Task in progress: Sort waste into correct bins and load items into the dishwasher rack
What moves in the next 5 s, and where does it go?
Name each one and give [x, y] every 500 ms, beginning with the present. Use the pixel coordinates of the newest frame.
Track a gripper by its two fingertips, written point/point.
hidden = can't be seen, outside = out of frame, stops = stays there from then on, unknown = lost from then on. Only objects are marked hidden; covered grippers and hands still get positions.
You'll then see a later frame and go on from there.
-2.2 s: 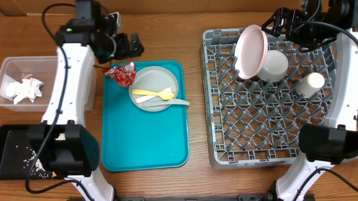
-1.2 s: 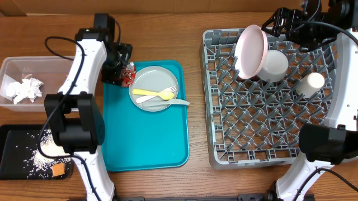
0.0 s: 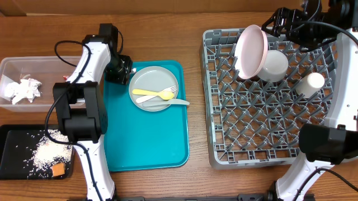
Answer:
crumpled red wrapper: [121, 73] [120, 60] [117, 42] [59, 56] [54, 94] stops
robot's left gripper: [126, 83]/[129, 73] [126, 69]/[126, 68] [118, 42]/[118, 42] [56, 66]/[64, 54] [49, 85]/[67, 63] [83, 67]/[110, 56] [71, 70]/[97, 54] [24, 87]/[45, 61] stops
robot's right gripper: [262, 29]/[286, 37] [262, 29]/[286, 37] [262, 29]/[286, 37] [262, 29]/[286, 37] [262, 29]/[286, 37] [262, 29]/[286, 37] [262, 29]/[286, 37] [262, 25]/[286, 33] [198, 37]/[223, 34] [141, 60]/[162, 39] [141, 97]/[151, 79]

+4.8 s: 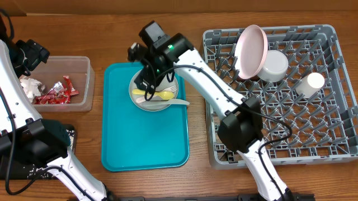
yellow plastic spoon: [153, 94] [153, 94] [153, 95] [153, 96] [152, 97] [156, 90] [160, 80] [181, 65] [220, 47] [210, 57] [211, 64]
robot's right gripper: [140, 90]/[154, 70] [144, 104]/[152, 89] [147, 102]/[152, 91] [148, 100]/[152, 93] [150, 98]/[150, 96] [151, 93]/[152, 92] [161, 75]/[161, 75] [174, 56]/[174, 56] [218, 44]/[218, 44] [208, 47]/[227, 46] [184, 52]/[208, 51]

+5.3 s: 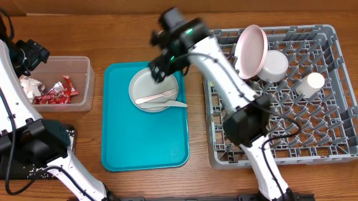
grey plastic knife: [163, 104] [163, 103] [163, 96] [162, 93] [160, 92] [159, 94] [158, 95] [174, 80] [201, 55] hidden hidden
pale pink plastic fork: [156, 97] [156, 97] [156, 95] [157, 91] stops
robot's right gripper: [155, 78]/[175, 66] [159, 108]/[170, 90] [161, 103]/[168, 91] [163, 99]/[167, 93] [161, 101]/[166, 93] [158, 102]/[163, 94] [160, 103]/[163, 99] [160, 101]/[162, 98] [184, 60]/[188, 58] [224, 50]/[228, 50] [205, 62]/[225, 61]

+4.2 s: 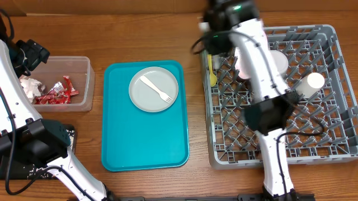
grey plastic knife: [211, 45] hidden hidden hidden [215, 64] [215, 64] [215, 64] [215, 64] [215, 64] hidden [215, 64]
pale pink plastic fork: [156, 89] [156, 89] [156, 89] [156, 89] [156, 89] [156, 89] [156, 89] [157, 91] [162, 85] [188, 55] [217, 52]
robot's right gripper: [215, 52]/[219, 51] [217, 57]/[221, 56] [205, 64]/[226, 63] [163, 73]/[182, 63] [155, 96]/[171, 82] [155, 94]/[168, 83] [151, 100]/[161, 89] [156, 97]/[159, 95] [161, 91]/[162, 90] [198, 56]/[199, 55] [214, 58]/[219, 58]

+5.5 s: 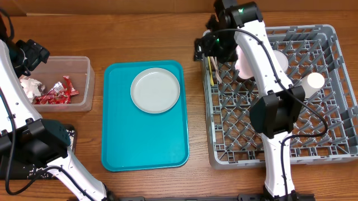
grey round plate: [155, 90] [155, 90] [155, 90] [155, 90] [151, 95] [156, 91] [199, 78] [261, 69] [271, 102] [268, 99] [262, 102]
robot's right gripper: [194, 60]/[219, 61] [161, 83]/[188, 86] [163, 100]/[187, 109] [152, 110]/[176, 118] [161, 105]/[175, 110] [178, 99]/[178, 99] [232, 61]/[232, 61] [293, 79]/[293, 79] [302, 108]/[302, 108] [300, 106]/[300, 106] [261, 101]/[291, 105]

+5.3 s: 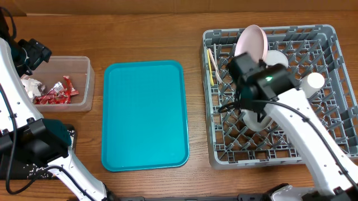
robot's left gripper: [25, 86]/[47, 62] [25, 86]/[47, 62] [25, 86]/[47, 62] [25, 86]/[47, 62] [25, 86]/[47, 62] [25, 86]/[47, 62] [25, 86]/[47, 62] [25, 86]/[47, 62] [25, 86]/[47, 62] [25, 85]/[47, 61] [64, 101]/[94, 80]
robot's right gripper: [249, 98]/[282, 103] [283, 75]/[325, 91] [319, 109]/outside [310, 107]/[351, 125] [293, 97]/[331, 109] [261, 105]/[293, 104] [254, 114]/[285, 109] stops

